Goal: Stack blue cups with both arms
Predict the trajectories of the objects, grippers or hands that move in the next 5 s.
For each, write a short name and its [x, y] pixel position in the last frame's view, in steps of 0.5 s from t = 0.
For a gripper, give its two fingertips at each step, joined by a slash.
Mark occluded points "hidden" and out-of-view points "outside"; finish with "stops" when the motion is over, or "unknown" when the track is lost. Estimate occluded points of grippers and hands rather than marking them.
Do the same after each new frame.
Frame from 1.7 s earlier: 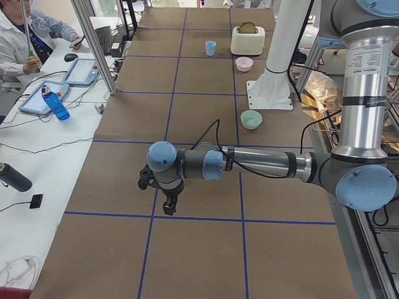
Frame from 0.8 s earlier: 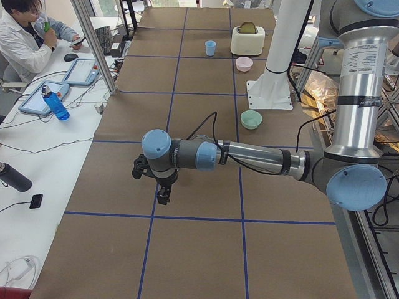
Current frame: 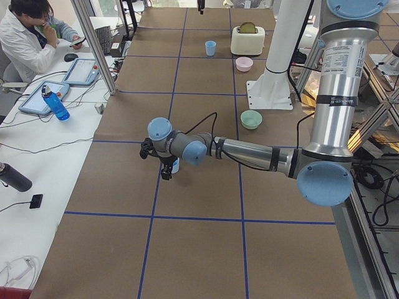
light blue cup: [173, 165] [173, 165] [173, 165] [173, 165] [173, 165] [170, 150] [168, 134] [176, 105] [182, 95] [185, 91] [187, 88]
light blue cup: [211, 48] [211, 48] [211, 48] [211, 48] [211, 48] [211, 48] [211, 48] [211, 48] [211, 48] [207, 47] [202, 46]
robot's left gripper: [170, 177]/[175, 160] [167, 175]/[172, 159] [165, 175]/[170, 159] [167, 174]/[171, 160] [169, 169]/[171, 165] [167, 154]/[168, 153] [170, 126]/[170, 126] [178, 107]/[178, 107] [183, 98]/[183, 98] [185, 95]/[185, 95] [187, 93]/[187, 92]
robot's right gripper: [201, 15]/[199, 12] [204, 26]/[203, 22] [205, 32]/[204, 28] [206, 34]/[205, 30] [208, 38]/[207, 33] [208, 41]/[207, 37] [210, 44]/[209, 39] [211, 45]/[209, 40] [210, 45]/[210, 43] [210, 45]/[210, 44] [206, 43]/[206, 43]

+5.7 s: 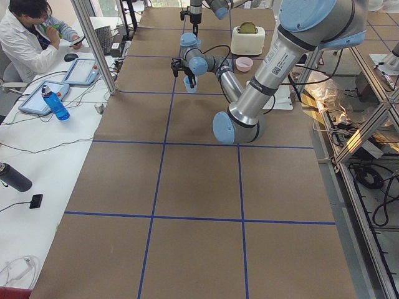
light blue cup: [196, 45] hidden hidden hidden hidden [191, 53] [192, 62] [193, 68] [193, 73] stops
robot's left gripper: [192, 88]/[192, 88] [191, 88]/[191, 87] [191, 90]/[191, 90] [193, 91]/[193, 91] [193, 91]/[192, 88] [187, 93]/[186, 81] [179, 104]/[180, 91] [175, 116]/[178, 103] [175, 121]/[178, 108] stops
robot's right gripper: [195, 43]/[195, 42] [190, 43]/[190, 42] [189, 43]/[189, 42] [189, 44]/[189, 44] [190, 45]/[190, 45] [190, 49]/[190, 49] [191, 59]/[191, 59] [192, 64]/[192, 64] [193, 69]/[193, 69] [194, 73]/[194, 73] [193, 72]/[193, 72]

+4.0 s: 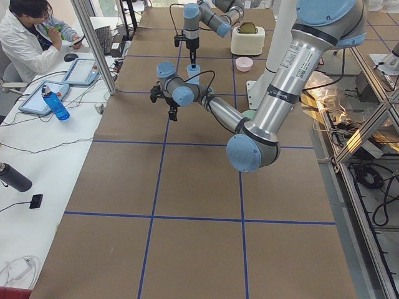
light blue cup: [193, 73] [193, 74] [193, 75] [193, 77] [193, 80] [193, 84] stops
robot's left gripper: [175, 121]/[178, 108] [175, 121]/[178, 108] [175, 121]/[179, 108] [176, 121]/[179, 108] [176, 121]/[179, 108] [175, 120]/[178, 107] [169, 120]/[172, 106] [158, 125]/[162, 111] [147, 136]/[155, 121] [146, 155]/[155, 138] [171, 179]/[177, 160]
robot's right gripper: [193, 69]/[193, 69] [194, 73]/[194, 72] [194, 73]/[194, 72] [192, 72]/[192, 72] [192, 72]/[192, 71] [189, 71]/[189, 64] [177, 54]/[179, 47] [172, 38]/[172, 32] [174, 23]/[175, 17] [186, 7]/[187, 2] [195, 2]/outside

